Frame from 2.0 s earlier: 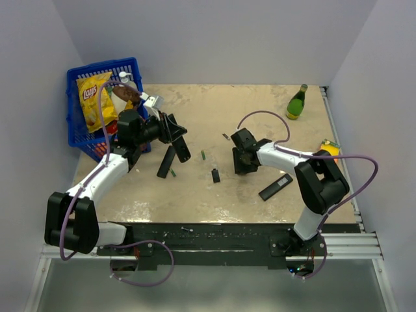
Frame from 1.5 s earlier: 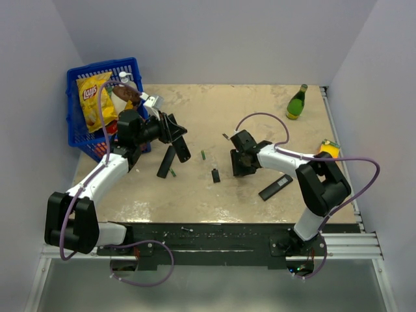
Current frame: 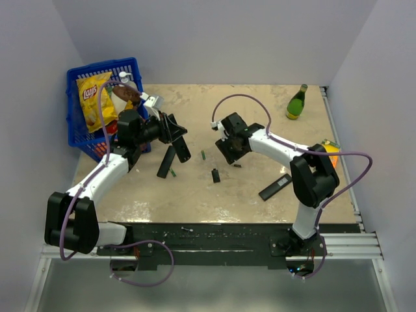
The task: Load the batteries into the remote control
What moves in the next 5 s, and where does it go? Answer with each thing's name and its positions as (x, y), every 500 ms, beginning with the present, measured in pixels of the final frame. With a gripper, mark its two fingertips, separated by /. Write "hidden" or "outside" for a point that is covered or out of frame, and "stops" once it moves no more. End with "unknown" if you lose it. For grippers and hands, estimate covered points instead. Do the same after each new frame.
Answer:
robot's right gripper: (229, 162)/(236, 157) (235, 164)/(238, 159) (234, 167)/(236, 163) (234, 167)/(235, 165) (221, 155)/(222, 154) (189, 144)/(191, 143) (185, 150)/(186, 149) (186, 150)/(187, 149) (186, 152)/(187, 151) stops

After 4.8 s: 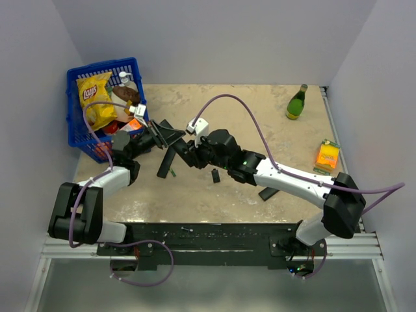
robot's right gripper: (186, 155)/(188, 152) (184, 155)/(188, 151) (183, 156)/(188, 150) (182, 150)/(195, 141) (187, 153)/(206, 152) (185, 151)/(202, 156) (184, 153)/(200, 158) (183, 152)/(198, 158) (182, 151)/(196, 157) stops

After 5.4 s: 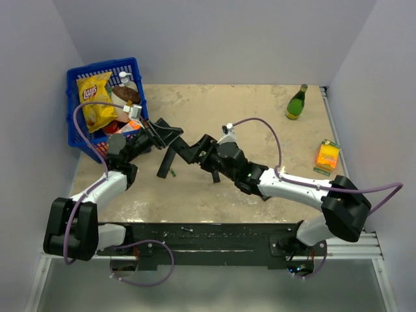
black remote with open battery compartment: (176, 141) (176, 144) (176, 143) (177, 144) (177, 146) (176, 144) (176, 143) (176, 142) (180, 143) (182, 145) (182, 148)
robot's left gripper: (181, 129)/(182, 130) (182, 131)/(182, 132) (181, 131)/(182, 131) (182, 133)/(183, 134) (183, 136)/(183, 136) (181, 131)/(181, 132) (181, 130)/(182, 131) (181, 130)/(182, 130) (187, 131)/(188, 133) (191, 135)/(191, 137) (192, 138)/(193, 140)
robot's right gripper: (182, 152)/(194, 158) (184, 153)/(195, 160) (180, 156)/(190, 163) (181, 158)/(189, 165) (180, 160)/(188, 167) (181, 156)/(193, 161) (182, 152)/(196, 154) (193, 142)/(210, 137) (190, 162)/(201, 148) (189, 161)/(195, 150) (189, 161)/(190, 159)

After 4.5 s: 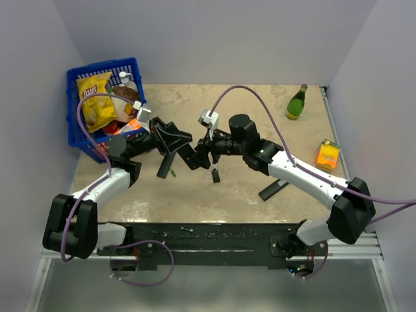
small black battery: (190, 161) hidden hidden hidden (185, 155) stops
small black battery: hidden hidden hidden hidden (226, 136) (227, 135) (228, 132) (230, 130) (230, 127) (231, 126) hidden
robot's left gripper: (191, 135)/(192, 137) (192, 138)/(193, 140) (196, 139)/(196, 141) (191, 132)/(193, 134) (184, 129)/(186, 129) stops
robot's right gripper: (188, 161)/(194, 150) (189, 161)/(190, 159) (187, 165)/(194, 152) (199, 151)/(214, 136) (220, 136)/(235, 131) (228, 136)/(236, 133) (227, 138)/(235, 134) (230, 130)/(240, 123) (232, 129)/(235, 126) (232, 129)/(234, 127) (232, 130)/(233, 129)

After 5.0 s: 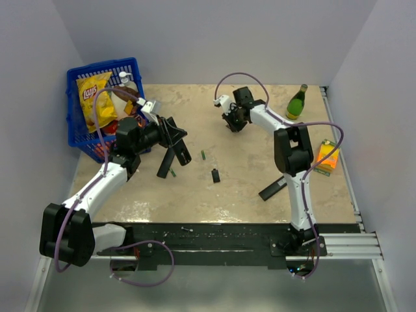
robot's right gripper: (233, 130)/(233, 130) (235, 153)/(236, 153) (234, 167)/(238, 164) (233, 167)/(238, 164) (231, 166)/(234, 163) (230, 166)/(231, 166) (203, 162)/(203, 162) (198, 164)/(199, 164) (196, 160)/(196, 160) stops

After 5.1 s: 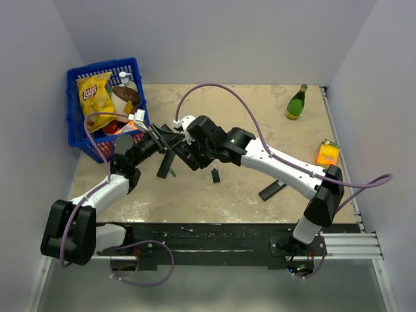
black remote with open battery compartment: (179, 148) (179, 154) (180, 158) (181, 162) stops
robot's left gripper: (185, 136)/(186, 135) (184, 142)/(185, 141) (183, 145)/(183, 144) (183, 150)/(183, 148) (183, 152)/(183, 151) (182, 152)/(182, 151) (182, 151)/(181, 150) (181, 150)/(181, 149) (181, 150)/(181, 149) (181, 149)/(181, 148) (183, 147)/(183, 146)
robot's right gripper: (196, 160)/(196, 160) (196, 166)/(197, 165) (191, 168)/(196, 162) (191, 163)/(198, 156) (197, 157)/(209, 146) (204, 170)/(216, 161) (201, 170)/(210, 163) (200, 171)/(208, 165) (200, 172)/(207, 166) (198, 172)/(203, 167) (197, 170)/(201, 168)

